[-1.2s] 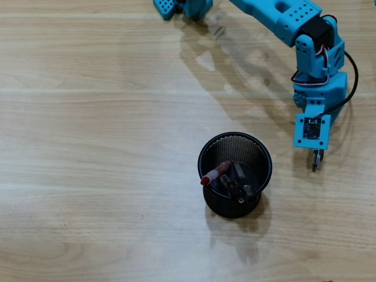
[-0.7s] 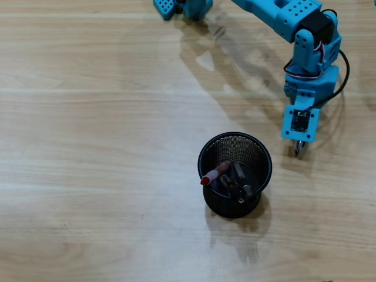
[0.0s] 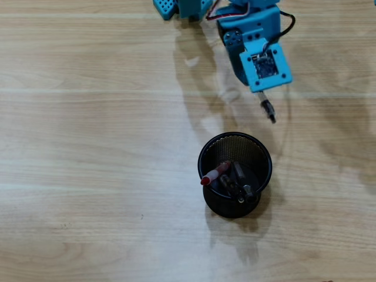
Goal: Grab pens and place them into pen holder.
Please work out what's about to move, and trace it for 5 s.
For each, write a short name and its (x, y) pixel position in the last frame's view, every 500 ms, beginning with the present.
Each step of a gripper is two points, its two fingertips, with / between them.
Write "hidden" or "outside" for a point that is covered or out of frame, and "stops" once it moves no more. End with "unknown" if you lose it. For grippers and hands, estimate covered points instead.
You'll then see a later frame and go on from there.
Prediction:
clear pen with black grip: (254, 82) (246, 42) (269, 22) (282, 37) (272, 72) (263, 107) (244, 129) (242, 177) stops
blue robot gripper: (247, 84)/(257, 80) (234, 45)/(243, 44) (262, 25)/(270, 30) (275, 42)/(286, 46) (263, 81)/(275, 82) (250, 121)/(265, 118) (235, 138)/(249, 134) (231, 141)/(248, 136) (236, 106)/(243, 106) (224, 31)/(228, 32) (206, 20)/(209, 19)

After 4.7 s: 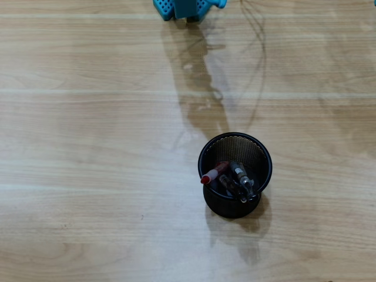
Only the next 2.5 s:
blue robot gripper: (221, 6)/(224, 5) (197, 29)/(199, 29) (185, 43)/(186, 43) (184, 54)/(185, 53) stops

